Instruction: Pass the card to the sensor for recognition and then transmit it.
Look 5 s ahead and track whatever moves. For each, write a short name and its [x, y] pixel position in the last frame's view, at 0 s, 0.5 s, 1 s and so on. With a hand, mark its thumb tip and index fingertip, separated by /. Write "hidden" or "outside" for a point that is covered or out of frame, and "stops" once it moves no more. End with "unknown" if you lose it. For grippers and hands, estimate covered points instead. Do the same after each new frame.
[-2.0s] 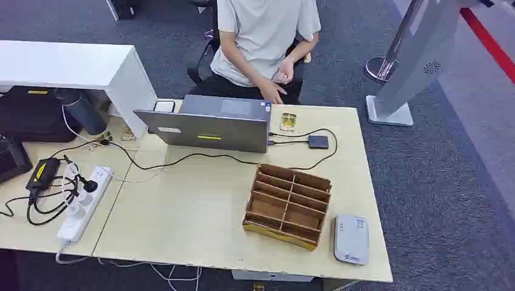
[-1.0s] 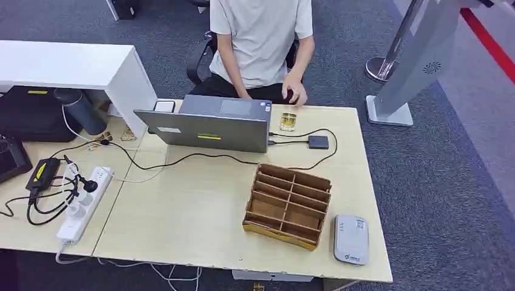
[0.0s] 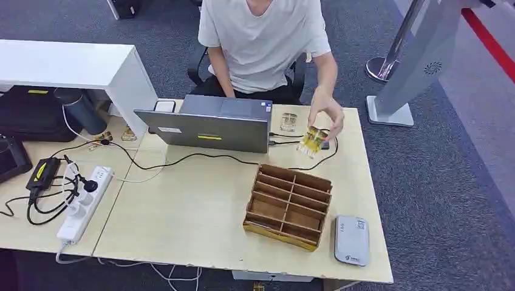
yellow patterned card: [311, 141] [302, 213] [297, 225] [293, 232] stops
yellow patterned card: [288, 121] [286, 121] [286, 121] [286, 120] [287, 117] [287, 115] [286, 114] [306, 101] [338, 128] [344, 136] [346, 128]
human hand on the right: [310, 127]/[326, 141] [294, 199]/[314, 212] [289, 216]/[305, 227] [284, 191]/[295, 201] [278, 111]/[290, 117] [279, 112]/[288, 118] [279, 112]/[286, 118] [304, 98]/[309, 102] [326, 121]/[335, 124] [329, 128]/[338, 132] [331, 129]/[341, 127]
five-fingered robot hand: outside outside outside [439, 234]/[468, 185] [405, 191]/[436, 133] [377, 166]/[408, 110] [350, 142]/[380, 87] [341, 141]/[369, 87] [338, 144]/[366, 90] [338, 143]/[362, 93] [345, 133]/[351, 115]

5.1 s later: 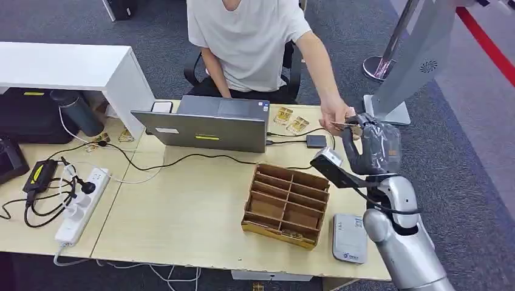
yellow patterned card: [346, 126] [351, 131] [378, 151] [373, 184] [368, 199] [370, 211] [380, 222] [380, 217] [372, 172] [346, 116] [329, 85]
human hand on the right: [332, 129]/[342, 126] [281, 108]/[290, 120] [282, 113]/[290, 119] [287, 111]/[293, 117] [284, 121]/[294, 129] [284, 111]/[293, 119] [290, 109]/[296, 115] [289, 108]/[294, 113] [295, 101]/[298, 110] [320, 97]/[320, 111] [326, 87]/[324, 105]
five-fingered robot hand: [347, 130]/[348, 120] [351, 131]/[354, 121] [380, 152]/[394, 143] [373, 185]/[385, 176] [368, 201]/[370, 191] [369, 214]/[370, 204] [376, 224]/[379, 215] [375, 219]/[370, 215] [368, 175]/[366, 168] [344, 120]/[346, 110] [328, 92]/[331, 79]

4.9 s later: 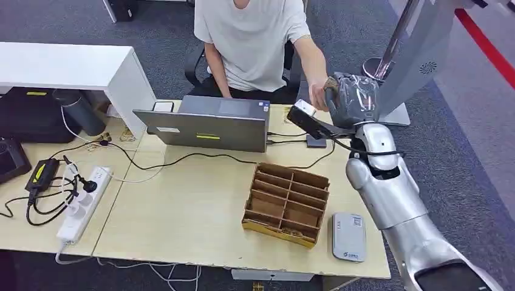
yellow patterned card: [331, 84] [320, 89] [301, 100] [293, 115] stops
human hand on the right: [327, 87]/[325, 105] [321, 87]/[316, 104] [302, 92]/[301, 103] [284, 109]/[293, 112] outside outside outside outside outside outside outside
five-fingered robot hand: [329, 91]/[332, 79] [321, 100]/[327, 79] [317, 134]/[327, 83] [333, 184]/[351, 133] [324, 215]/[341, 163] [316, 246]/[332, 192] [306, 268]/[318, 214] [294, 276]/[299, 225] [295, 265]/[293, 222] [293, 264]/[293, 219] [290, 264]/[289, 219]

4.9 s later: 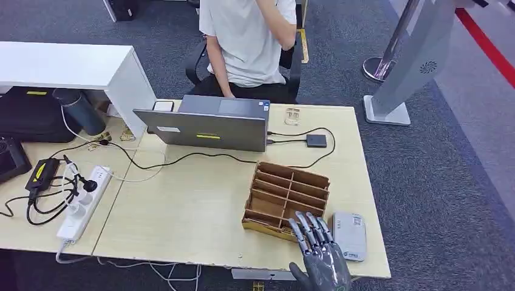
human hand on the right: outside [252, 76]/[254, 80] [252, 82]/[253, 88] [253, 85]/[251, 91] [253, 85]/[251, 91] [252, 85]/[249, 91] [251, 85]/[246, 94] [252, 84]/[248, 90] stops
five-fingered robot hand: [291, 264]/[291, 220] [286, 261]/[284, 215] [288, 260]/[286, 215] [293, 255]/[294, 210] [297, 249]/[300, 204] [298, 246]/[302, 201] [296, 247]/[300, 202] [293, 248]/[295, 203] [291, 250]/[293, 205] [292, 244]/[293, 218] [293, 237]/[293, 228]

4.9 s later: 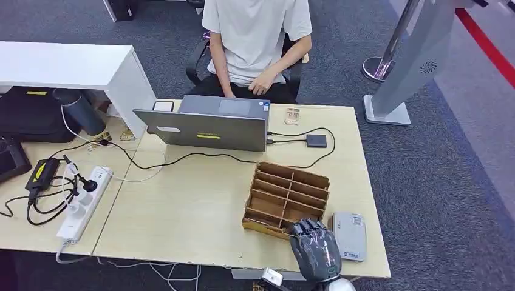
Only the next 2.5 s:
yellow patterned card: [292, 234] [294, 226] [297, 218] [299, 212] [311, 165] [316, 85]
human hand on the right: [252, 84]/[249, 89] [256, 80]/[252, 88] [260, 77]/[256, 87] [273, 86]/[268, 96] [307, 140]/[305, 150] [308, 112]/[313, 120]
five-fingered robot hand: [293, 239]/[293, 230] [295, 230]/[295, 220] [298, 220]/[298, 211] [299, 213]/[300, 203] [312, 165]/[314, 154] [315, 92]/[316, 80]

